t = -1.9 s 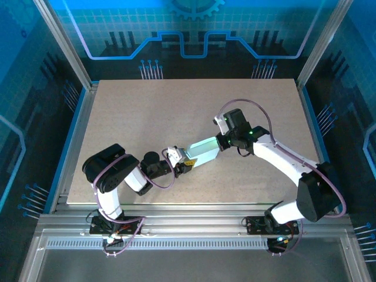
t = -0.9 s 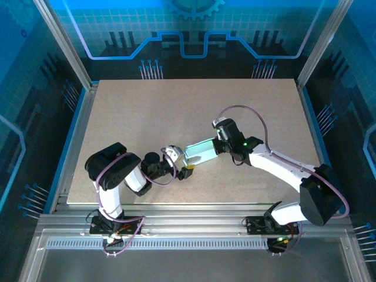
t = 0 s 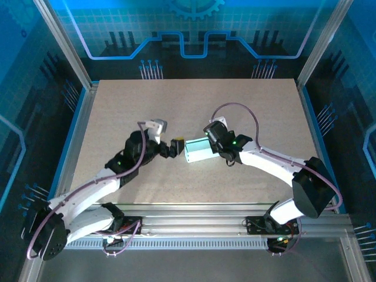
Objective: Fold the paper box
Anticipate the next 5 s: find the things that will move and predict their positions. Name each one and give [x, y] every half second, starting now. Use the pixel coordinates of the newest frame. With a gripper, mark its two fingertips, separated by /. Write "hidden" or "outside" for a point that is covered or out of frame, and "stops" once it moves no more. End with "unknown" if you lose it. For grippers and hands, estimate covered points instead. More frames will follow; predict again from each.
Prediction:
robot's left gripper: [164, 131]/[182, 138] [170, 137]/[181, 139] [178, 142]/[183, 143] [183, 144]/[184, 144] [184, 141]/[184, 141] [183, 137]/[183, 137] [185, 136]/[185, 136] [184, 139]/[184, 139] stops
robot's right gripper: [221, 138]/[222, 138] [221, 138]/[221, 138] [220, 138]/[221, 138] [219, 138]/[220, 138] [220, 138]/[220, 138] [219, 139]/[219, 139] [220, 139]/[220, 139] [219, 140]/[220, 140] [219, 141]/[220, 141] [213, 145]/[223, 142] [216, 133]/[231, 132]

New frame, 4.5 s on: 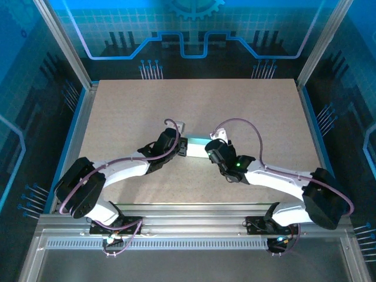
robot's left gripper: [185, 140]/[185, 140] [186, 140]/[186, 140] [186, 140]/[186, 140] [180, 141]/[189, 144] [181, 148]/[197, 157] [177, 146]/[189, 146] [182, 149]/[188, 147] [184, 144]/[186, 143] [181, 147]/[190, 142] [180, 139]/[185, 137] [181, 137]/[185, 135]
robot's right gripper: [213, 145]/[223, 142] [216, 134]/[231, 133] [215, 140]/[227, 143] [216, 139]/[227, 142] [214, 139]/[225, 143] [212, 139]/[223, 142] [211, 139]/[222, 142] [212, 139]/[223, 141] [207, 138]/[217, 140] [205, 138]/[216, 140] [210, 131]/[219, 135]

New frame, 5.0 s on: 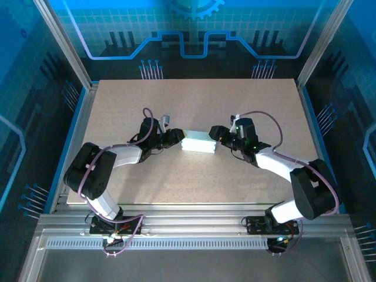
light blue paper box: [199, 142] [199, 141] [200, 142] [200, 142] [200, 142] [205, 138] [216, 127] [222, 122] [219, 126] stops
robot's left gripper: [181, 137]/[185, 135] [182, 137]/[185, 135] [178, 141]/[187, 136] [175, 128]/[188, 124] [150, 135]/[163, 130] [147, 137]/[161, 132] [147, 138]/[161, 132] [148, 138]/[161, 132] [146, 137]/[160, 132] [116, 139]/[137, 137] [119, 135]/[138, 134]
robot's right gripper: [210, 131]/[219, 135] [218, 138]/[218, 138] [216, 136]/[223, 140] [217, 125]/[227, 129] [195, 136]/[203, 121] [198, 143]/[200, 132] [205, 135]/[208, 128] [218, 122]/[223, 116] [200, 133]/[215, 119] [238, 135]/[259, 132] [250, 136]/[271, 136]

